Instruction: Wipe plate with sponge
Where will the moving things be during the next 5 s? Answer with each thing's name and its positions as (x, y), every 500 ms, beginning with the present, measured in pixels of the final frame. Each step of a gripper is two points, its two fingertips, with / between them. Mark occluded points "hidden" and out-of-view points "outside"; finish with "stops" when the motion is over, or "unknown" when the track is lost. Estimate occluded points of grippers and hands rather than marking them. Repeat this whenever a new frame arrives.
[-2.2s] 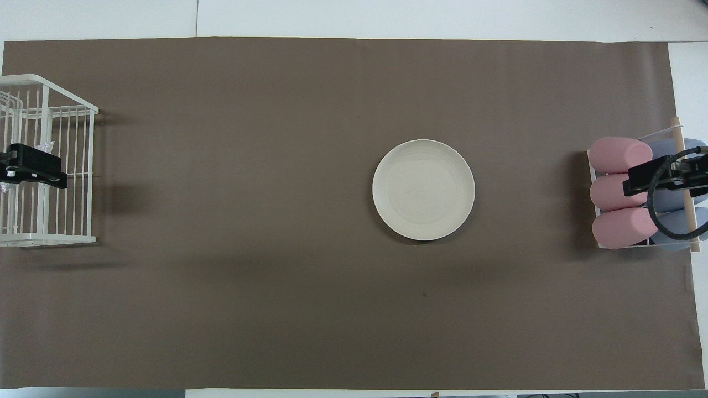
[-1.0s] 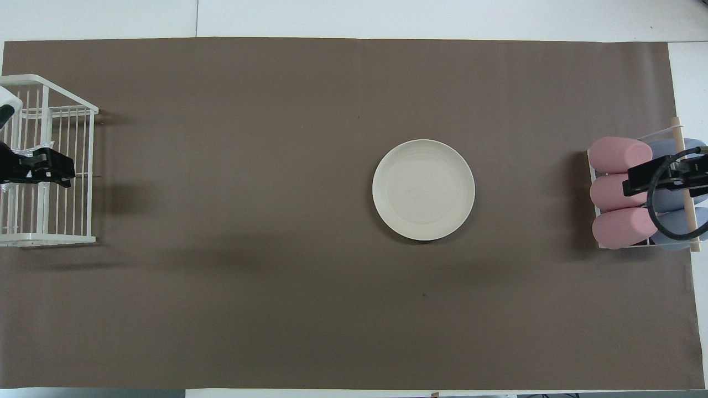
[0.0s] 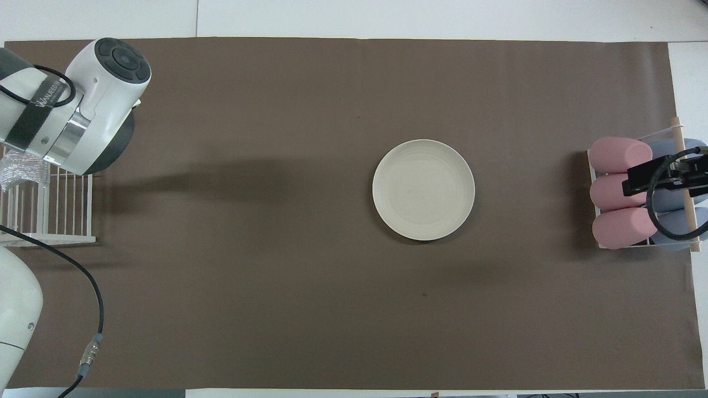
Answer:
silver mesh sponge: (24, 167) (24, 167) (33, 169) (80, 178) (124, 186) (176, 193) (242, 218) (285, 253) (313, 286) (315, 292) (315, 292)
robot's left gripper: (74, 152)/(15, 141) (53, 160)/(25, 155) (40, 158)/(36, 157) (62, 164)/(58, 164) (100, 166)/(98, 168) (157, 169)/(155, 171) (221, 210)/(221, 211) (275, 260)/(275, 260) (290, 277)/(290, 278) stops
robot's right gripper: (689, 187)/(627, 187) (689, 187)/(627, 187) (689, 187)/(627, 187) (689, 187)/(627, 187) (675, 191)/(611, 185) (645, 204)/(586, 178) (577, 228)/(538, 176) (451, 303)/(426, 239) (368, 323)/(357, 258) (328, 330)/(318, 269) (329, 333)/(320, 275)

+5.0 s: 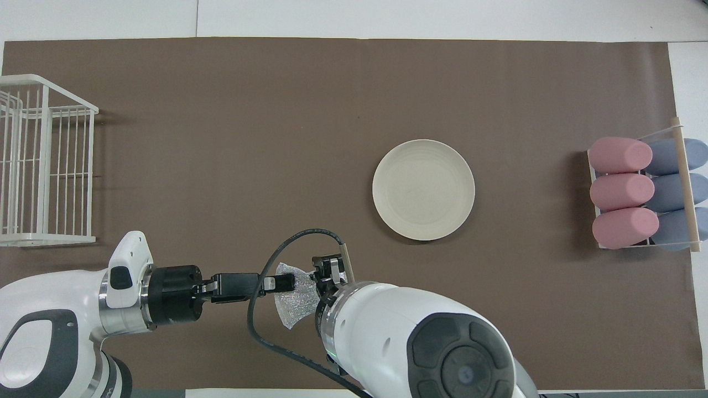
silver mesh sponge: (315, 292) (314, 294) (319, 290) (374, 217) (398, 208) (418, 205) (435, 196) (418, 196) (413, 196) (397, 205) (392, 209)
robot's left gripper: (291, 279)/(291, 280) (293, 283)/(293, 283) (290, 282)/(291, 285) (281, 281)/(282, 289) (269, 282)/(254, 288) (224, 273)/(195, 278) (194, 248)/(153, 253) stops
robot's right gripper: (329, 332)/(320, 276) (320, 299)/(319, 290) (324, 294)/(323, 290) (375, 220)/(374, 215) (407, 208)/(406, 205) (418, 203)/(416, 200) (445, 190)/(444, 187) (399, 201)/(398, 198) (443, 181)/(442, 179) (401, 201)/(400, 198) (396, 206)/(395, 203)

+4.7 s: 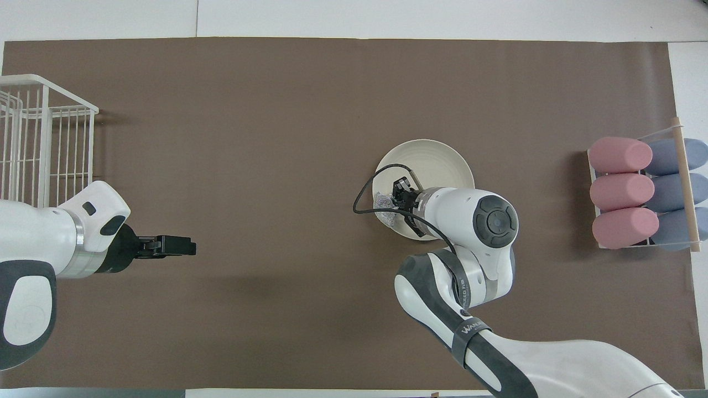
silver mesh sponge: (392, 208) (398, 211) (413, 221) (358, 251) (355, 252) (355, 252) (355, 252) (355, 252) (356, 250) (356, 250) (306, 246)
robot's left gripper: (191, 248)/(150, 252) (191, 245)/(150, 252) (206, 188)/(182, 212) (257, 174)/(245, 207) (316, 213)/(296, 235) (329, 230)/(309, 247) (332, 237)/(317, 250) (327, 243)/(327, 243) (327, 243)/(327, 243) (323, 240)/(322, 241) (275, 234)/(274, 235)
robot's right gripper: (397, 204)/(396, 201) (399, 206)/(397, 203) (414, 223)/(413, 218) (365, 257)/(364, 252) (366, 255)/(365, 250) (366, 255)/(365, 250) (366, 254)/(365, 250) (367, 254)/(366, 249) (376, 254)/(371, 234) (450, 234)/(410, 189) (565, 182)/(508, 163)

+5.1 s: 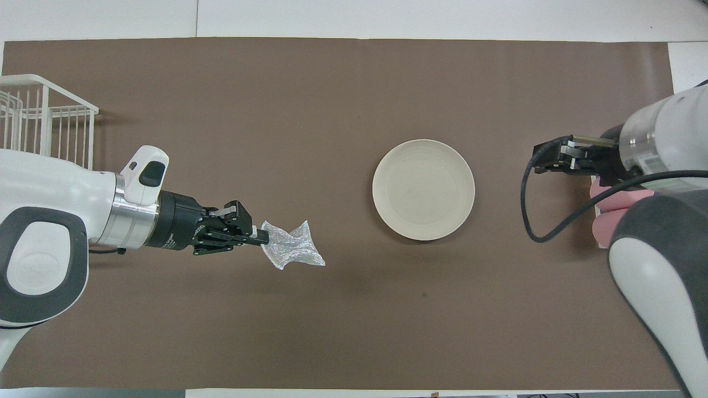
silver mesh sponge: (292, 245) (244, 232) (168, 234) (115, 232) hidden hidden hidden hidden hidden hidden (30, 157)
robot's left gripper: (267, 236)/(266, 237) (221, 222)/(220, 223) (152, 221)/(151, 221) (82, 215)/(80, 215) (15, 189)/(13, 189) (7, 157)/(5, 157) (31, 148)/(29, 148) (36, 147)/(35, 147) (49, 149)/(19, 141) (67, 151)/(13, 138) (73, 156)/(8, 156)
robot's right gripper: (594, 178)/(535, 166) (666, 171)/(603, 174) (697, 168)/(635, 171) (690, 170)/(628, 170) stops

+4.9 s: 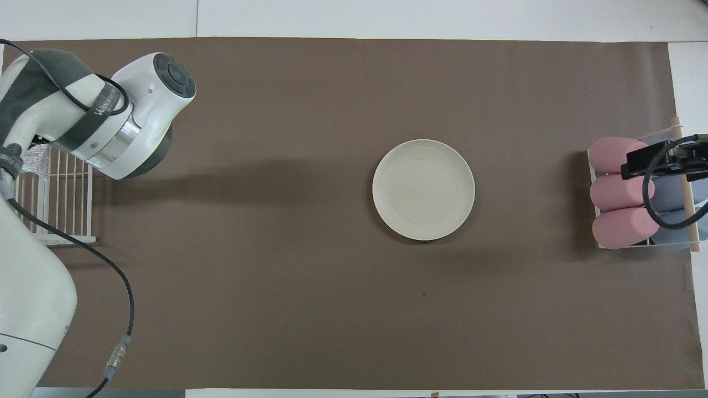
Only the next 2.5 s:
robot's left gripper: (76, 155)/(14, 152) (73, 160)/(8, 173) (52, 186)/outside (65, 185)/(2, 203) (68, 176)/(4, 193) (67, 170)/(5, 187)

